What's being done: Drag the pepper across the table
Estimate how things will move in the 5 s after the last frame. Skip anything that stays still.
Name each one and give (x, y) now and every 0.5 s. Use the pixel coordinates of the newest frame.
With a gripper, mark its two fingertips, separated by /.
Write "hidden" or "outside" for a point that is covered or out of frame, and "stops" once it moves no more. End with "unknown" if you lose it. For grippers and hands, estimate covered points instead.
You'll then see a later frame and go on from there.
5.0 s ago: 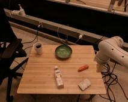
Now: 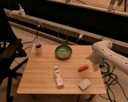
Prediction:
red pepper: (83, 68) (83, 68) (83, 69) (82, 69) (82, 69) (82, 69) (82, 69) (81, 70) stops
robot's right gripper: (94, 71)/(87, 60) (93, 69)/(88, 59) (91, 69)/(87, 62) (91, 70)/(87, 63) (91, 70)/(87, 62) (92, 73)/(85, 61) (89, 74)/(83, 64) (89, 73)/(86, 66) (88, 73)/(84, 67) stops

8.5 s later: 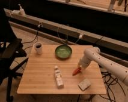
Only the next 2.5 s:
red pepper: (77, 71) (78, 72) (78, 72) (80, 73) (87, 72) (92, 73)
robot's right gripper: (82, 71)/(79, 67) (81, 70)/(80, 69) (80, 70)/(79, 69) (84, 70)/(84, 70) (92, 71)/(92, 70) (97, 72)/(97, 71)

